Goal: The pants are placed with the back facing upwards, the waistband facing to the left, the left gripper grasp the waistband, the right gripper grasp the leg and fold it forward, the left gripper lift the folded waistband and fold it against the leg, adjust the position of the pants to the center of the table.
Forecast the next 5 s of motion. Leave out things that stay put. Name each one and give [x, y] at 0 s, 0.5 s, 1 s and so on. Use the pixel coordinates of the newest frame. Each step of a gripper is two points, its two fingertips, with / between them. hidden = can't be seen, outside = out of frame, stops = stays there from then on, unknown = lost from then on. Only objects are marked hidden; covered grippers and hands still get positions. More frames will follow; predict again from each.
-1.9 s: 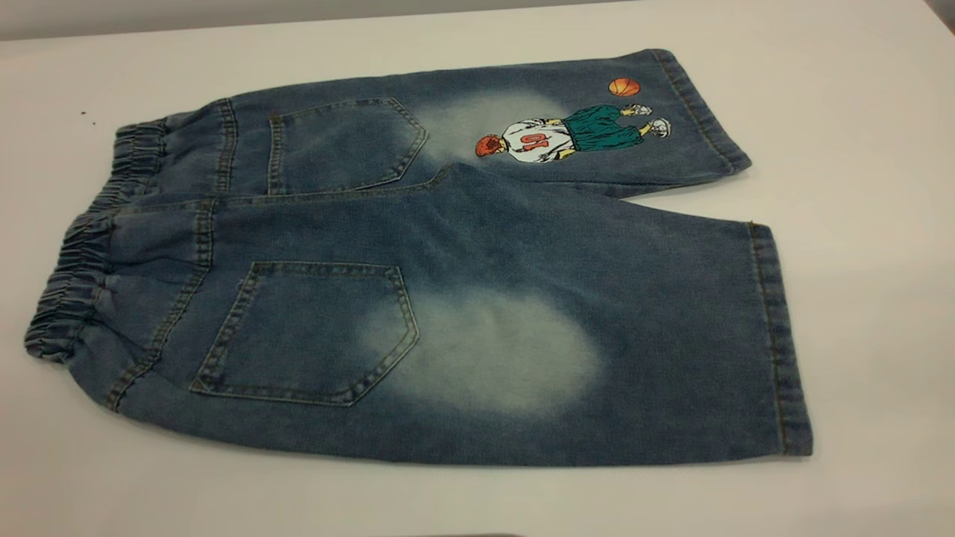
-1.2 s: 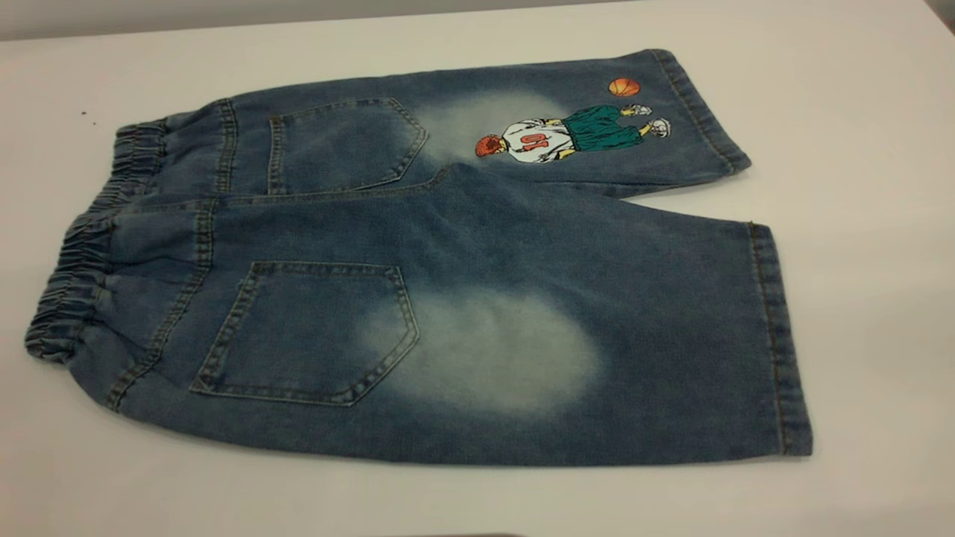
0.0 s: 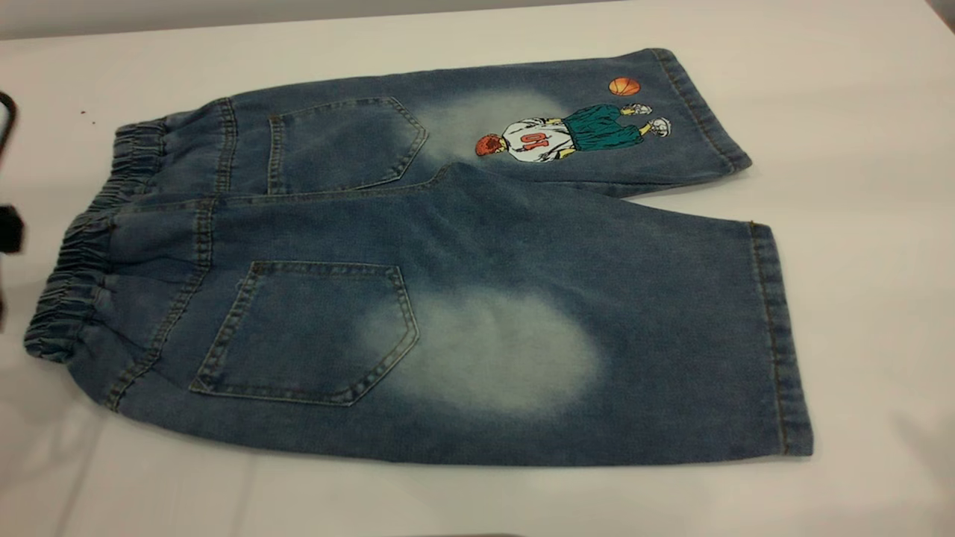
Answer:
blue denim shorts: [433, 272] [435, 269] [424, 270] [358, 283] [348, 283] [346, 283] [344, 281] [352, 236] [362, 182] [362, 153] [357, 143]
left gripper: outside outside [93, 273]/[84, 292] [7, 191]/[2, 209] [6, 188]/[2, 206] [6, 188]/[2, 206] [6, 188]/[2, 206] [31, 169]/[22, 183] [60, 146]/[47, 157] [87, 104]/[72, 113] [111, 71]/[96, 81]
right gripper: outside outside outside [833, 364]/[792, 338] [687, 512]/[643, 508] [634, 535]/[599, 535] [604, 535]/[584, 532] [612, 356]/[595, 350] [627, 142]/[611, 135] [614, 43]/[600, 35] [604, 37]/[590, 30]

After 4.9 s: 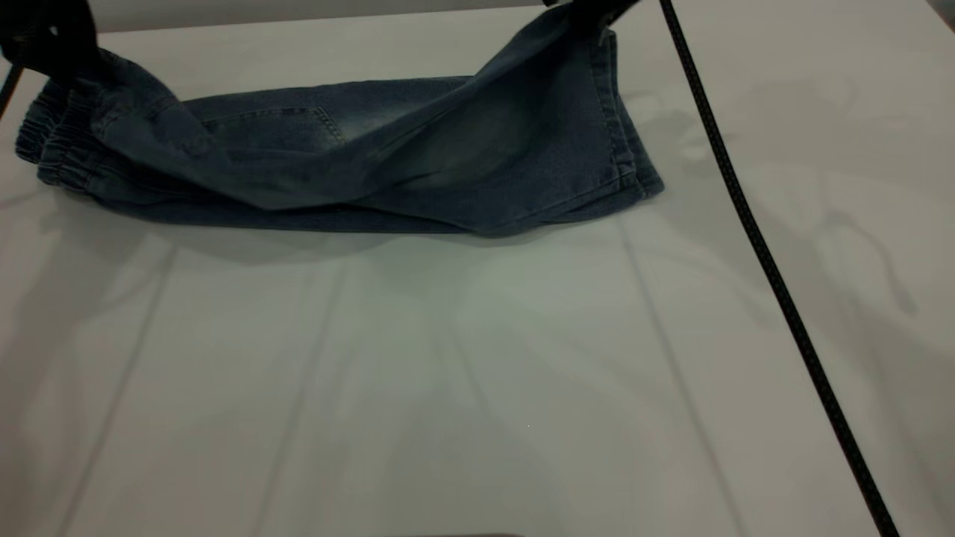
blue denim shorts: [358, 143] [355, 142] [353, 143] [351, 145] [352, 145] [341, 141] [280, 125] [267, 114] [316, 109] [334, 117] [338, 131]
left gripper: [109, 70]/[94, 81] [119, 74]/[103, 83] outside outside [80, 147]/[39, 160] [113, 161]/[63, 176] outside outside outside outside [322, 53]/[304, 48]
right gripper: [597, 31]/[583, 24] [626, 56]/[611, 50] outside outside [472, 23]/[559, 4] [460, 31]/[548, 12] outside outside outside outside outside

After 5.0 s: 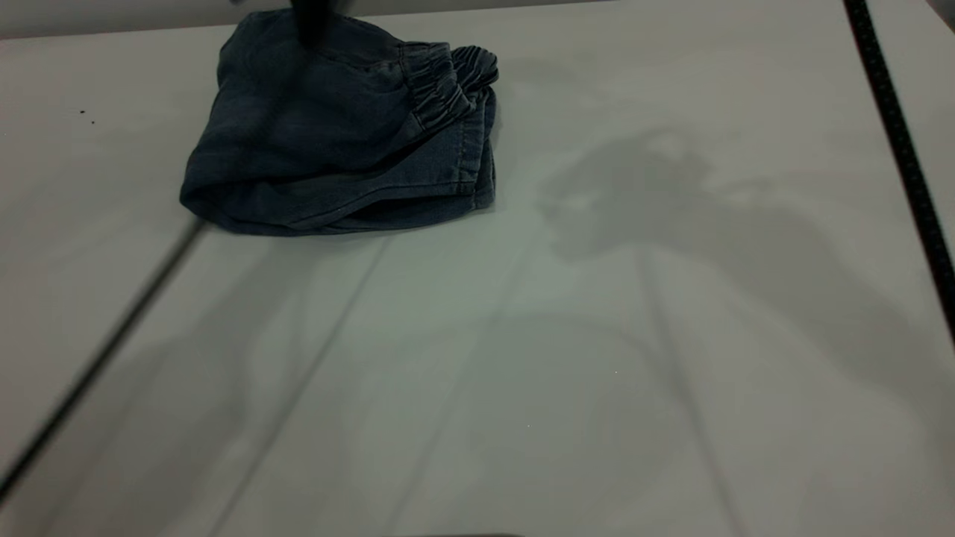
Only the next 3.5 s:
blue denim shorts: [337, 130] [346, 145] [375, 152] [403, 159] [425, 164] stops
left gripper: [318, 45]/[304, 42] [363, 146]/[295, 113] outside outside outside outside outside outside

